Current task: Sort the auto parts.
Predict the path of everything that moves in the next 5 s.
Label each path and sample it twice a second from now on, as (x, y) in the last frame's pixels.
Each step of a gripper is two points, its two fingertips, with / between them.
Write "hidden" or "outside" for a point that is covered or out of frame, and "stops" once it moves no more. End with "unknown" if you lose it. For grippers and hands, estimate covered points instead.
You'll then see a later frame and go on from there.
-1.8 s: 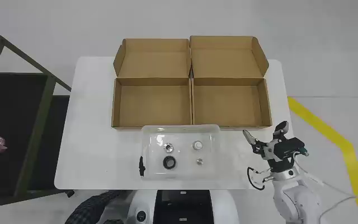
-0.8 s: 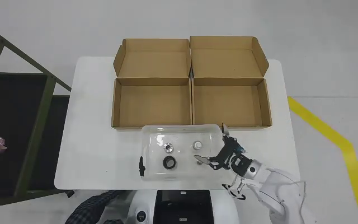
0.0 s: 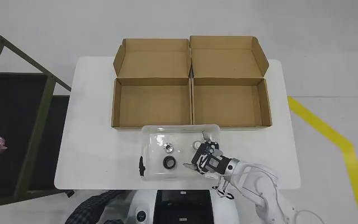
white plastic bottle: (197, 146) (196, 146) (194, 147) (187, 142) (189, 132) (201, 118) (213, 110) (214, 109) (212, 110) (210, 107) (209, 104)
robot's right gripper: (183, 166)/(201, 133) (186, 157)/(198, 138) (187, 150)/(192, 141) (179, 146)/(184, 138) (181, 133)/(187, 124) (194, 118)/(199, 109) (210, 109)/(216, 100) (200, 114)/(207, 106) (205, 109)/(213, 103) (206, 102)/(214, 97) (202, 100)/(209, 95)

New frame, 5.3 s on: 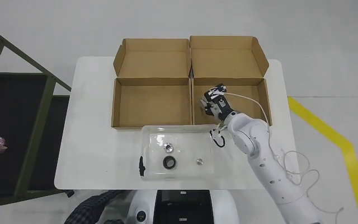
small bottle of yellow oil: (200, 162) (200, 162) hidden hidden (200, 162) hidden hidden hidden hidden (186, 150) (188, 135)
robot's right gripper: (200, 101)/(210, 94) (197, 104)/(226, 85) (185, 151)/(204, 113) (191, 174)/(201, 134) (200, 169)/(205, 138) (201, 170)/(204, 143) (200, 172)/(200, 148) (198, 168)/(198, 152) (196, 161)/(196, 157) (184, 152)/(185, 147) (185, 136)/(187, 130)

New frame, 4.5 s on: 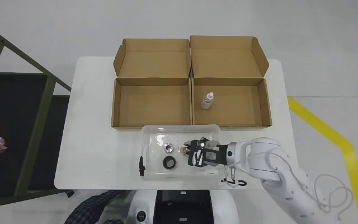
small bottle of yellow oil: (186, 150) (188, 135) (204, 122) (218, 114) (217, 113) (221, 113) hidden hidden hidden (222, 106) (222, 106)
robot's right gripper: (184, 152)/(185, 147) (185, 136)/(187, 130) (203, 122)/(204, 118) (219, 115)/(220, 110) (217, 115)/(219, 111) (219, 113)/(222, 110) (220, 113)/(223, 110) (219, 107)/(223, 104) (220, 107)/(223, 105) (215, 107)/(228, 97) (218, 105)/(234, 91)

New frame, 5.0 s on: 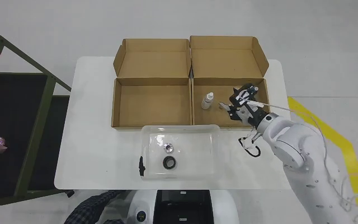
cylindrical metal bushing: (168, 148) (168, 148) (168, 148) (168, 148) (168, 148) (168, 148) (168, 148) (168, 148) (167, 146) (166, 139) (180, 129)
robot's right gripper: (218, 105)/(234, 91) (197, 129)/(215, 106) (181, 148)/(195, 122) (174, 155)/(184, 131) (175, 153)/(182, 132) (172, 155)/(178, 133) (167, 154)/(172, 133) (165, 151)/(168, 135) (163, 147)/(165, 138) (160, 147)/(163, 136) (168, 133)/(172, 122)

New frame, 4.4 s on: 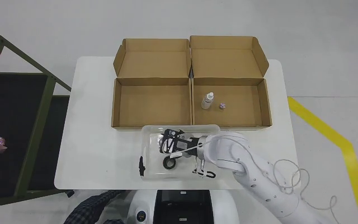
cylindrical metal bushing: (163, 141) (177, 131) (191, 122) (203, 114) (204, 113) (195, 114) (185, 114) hidden hidden hidden hidden
robot's right gripper: (160, 147)/(163, 137) (164, 138)/(168, 127) (186, 122)/(191, 111) (199, 117)/(204, 106) (201, 116)/(206, 106) (190, 117)/(195, 107) (178, 115)/(184, 107) (171, 113)/(177, 105) (171, 111)/(178, 104) (172, 114)/(178, 107) (171, 116)/(179, 107)

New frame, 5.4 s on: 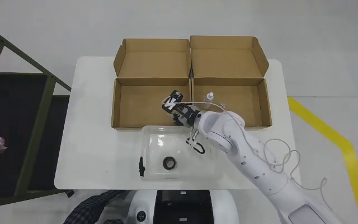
black ring: (169, 163) (169, 163) (169, 163) (169, 163) (169, 163) (169, 163) hidden hidden hidden (167, 147) (176, 135)
robot's right gripper: (167, 114)/(176, 103) (161, 127)/(170, 112) (160, 155)/(165, 137) (168, 168)/(171, 149) (178, 172)/(179, 152) (173, 176)/(174, 152) (166, 173)/(167, 151) (165, 170)/(166, 153) (163, 165)/(165, 147) (161, 156)/(165, 137) (168, 144)/(174, 125)

